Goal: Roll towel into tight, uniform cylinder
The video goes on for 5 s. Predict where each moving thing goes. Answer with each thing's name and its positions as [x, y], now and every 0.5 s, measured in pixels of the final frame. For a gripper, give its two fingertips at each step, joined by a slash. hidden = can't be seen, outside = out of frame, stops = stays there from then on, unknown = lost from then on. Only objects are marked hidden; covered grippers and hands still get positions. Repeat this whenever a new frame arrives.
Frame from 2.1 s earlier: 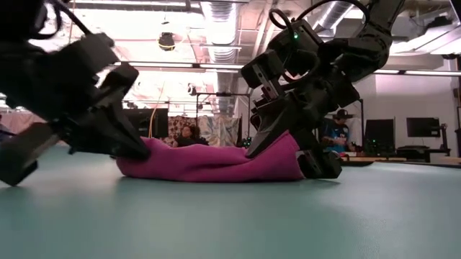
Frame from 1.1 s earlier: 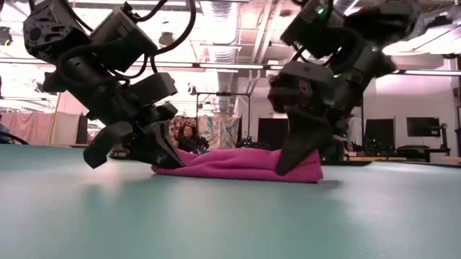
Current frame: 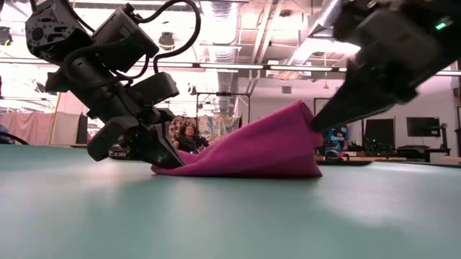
magenta towel: [249, 152] [253, 160] [247, 162] [244, 163] [248, 162] [253, 162] stops
robot's left gripper: [166, 186]/[166, 186] [173, 182]/[173, 182] [202, 136]/[202, 136] [202, 121]/[202, 121] [207, 123]/[207, 123] [209, 122]/[209, 122] [178, 113]/[178, 113] [193, 110]/[193, 110] [192, 113]/[192, 113] [221, 144]/[221, 144] [236, 139]/[236, 139]
robot's right gripper: [313, 133]/[314, 134] [323, 148]/[324, 148] [293, 187]/[293, 187] [293, 188]/[294, 188] [298, 190]/[298, 189] [327, 183]/[319, 185] [341, 185]/[332, 186] [363, 186]/[360, 185] [318, 171]/[319, 171] [307, 177]/[307, 177] [292, 174]/[292, 174]

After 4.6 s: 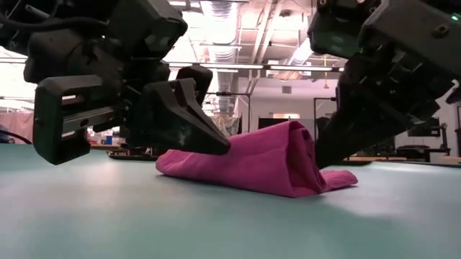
magenta towel: [255, 163] [254, 163] [254, 164] [254, 164] [254, 165] [248, 166] [243, 169] [244, 170] [247, 170] [255, 170] [258, 168]
robot's left gripper: [225, 148]/[225, 148] [236, 139]/[236, 139] [244, 128]/[244, 128] [239, 122]/[239, 122] [174, 177]/[174, 177] [215, 157]/[215, 157] [224, 146]/[224, 146] [236, 141]/[236, 141] [236, 151]/[236, 151] [244, 138]/[244, 138] [251, 121]/[251, 121]
robot's right gripper: [305, 176]/[305, 176] [288, 171]/[288, 171] [274, 169]/[274, 170] [275, 177]/[275, 178] [273, 178]/[272, 178] [269, 200]/[269, 200] [246, 202]/[246, 202] [239, 198]/[238, 197] [257, 204]/[255, 203] [293, 185]/[292, 185] [254, 55]/[254, 57]

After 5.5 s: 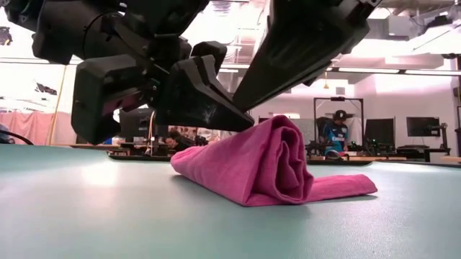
magenta towel: [261, 166] [261, 166] [261, 166] [243, 164] [226, 161] [219, 160] stops
robot's left gripper: [249, 125]/[249, 125] [207, 98]/[207, 98] [185, 108]/[185, 108] [202, 82]/[202, 82] [216, 118]/[216, 118] [221, 149]/[221, 149] [250, 145]/[250, 145] [265, 153]/[265, 153] [264, 167]/[264, 167] stops
robot's right gripper: [233, 106]/[233, 107] [270, 112]/[270, 113] [316, 183]/[316, 182] [310, 192]/[310, 192] [277, 180]/[277, 179] [269, 163]/[269, 162] [299, 133]/[299, 132] [319, 152]/[320, 151] [295, 167]/[295, 167] [282, 180]/[283, 180] [277, 184]/[278, 184]

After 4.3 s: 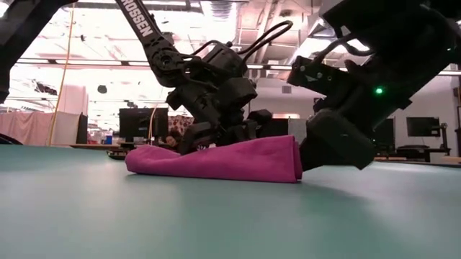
magenta towel: [219, 160] [219, 161] [220, 161] [220, 160] [220, 161] [218, 164] [218, 165] [216, 164] [214, 163] [211, 166] [210, 167]
robot's left gripper: [264, 166]/[264, 166] [264, 167]/[264, 167] [264, 167]/[264, 167] [263, 167]/[263, 167] [263, 167]/[263, 167] [263, 165]/[263, 165] [241, 89]/[241, 89] [179, 88]/[179, 88] [177, 104]/[177, 104] [176, 103]/[176, 103] [157, 116]/[157, 116]
robot's right gripper: [282, 176]/[282, 176] [279, 186]/[279, 185] [280, 159]/[280, 158] [264, 117]/[264, 117] [260, 136]/[261, 136] [277, 154]/[277, 154] [289, 167]/[289, 167] [291, 190]/[291, 190] [271, 124]/[271, 124] [257, 176]/[258, 176] [270, 197]/[270, 197]

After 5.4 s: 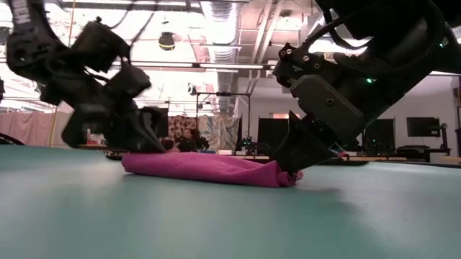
magenta towel: [210, 169] [219, 169] [227, 169] [226, 169] [224, 169] [220, 169] [216, 170] [210, 170] [203, 170] [206, 167] [208, 161]
robot's left gripper: [163, 151]/[163, 151] [167, 186]/[167, 186] [166, 188]/[166, 188] [166, 186]/[166, 186] [158, 191]/[158, 191] [141, 200]/[141, 200] [139, 201]/[139, 201] [137, 201]/[137, 201] [158, 129]/[158, 129] [156, 156]/[156, 156] [139, 195]/[139, 195]
robot's right gripper: [273, 202]/[273, 202] [283, 193]/[283, 193] [284, 143]/[284, 143] [265, 148]/[263, 139] [277, 181]/[273, 163] [287, 188]/[282, 166] [301, 230]/[294, 202] [304, 233]/[302, 224] [303, 230]/[303, 229] [303, 203]/[303, 202] [305, 182]/[305, 182]

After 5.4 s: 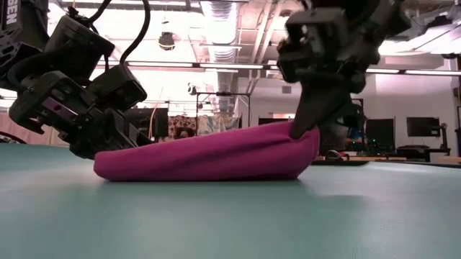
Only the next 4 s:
magenta towel: [210, 155] [205, 157] [198, 160] [189, 163] [191, 161] [189, 160] [175, 160] [164, 160] [168, 158]
robot's left gripper: [130, 197]/[130, 197] [121, 196]/[121, 196] [125, 189]/[125, 189] [133, 154]/[133, 154] [149, 173]/[149, 173] [132, 202]/[132, 202] [119, 205]/[119, 205] [124, 197]/[124, 197] [168, 151]/[168, 151]
robot's right gripper: [294, 142]/[295, 144] [276, 150]/[277, 152] [265, 148]/[266, 150] [258, 160]/[259, 162] [255, 157]/[256, 158] [259, 155]/[260, 156] [237, 156]/[238, 157] [229, 147]/[230, 148] [233, 151]/[234, 152]

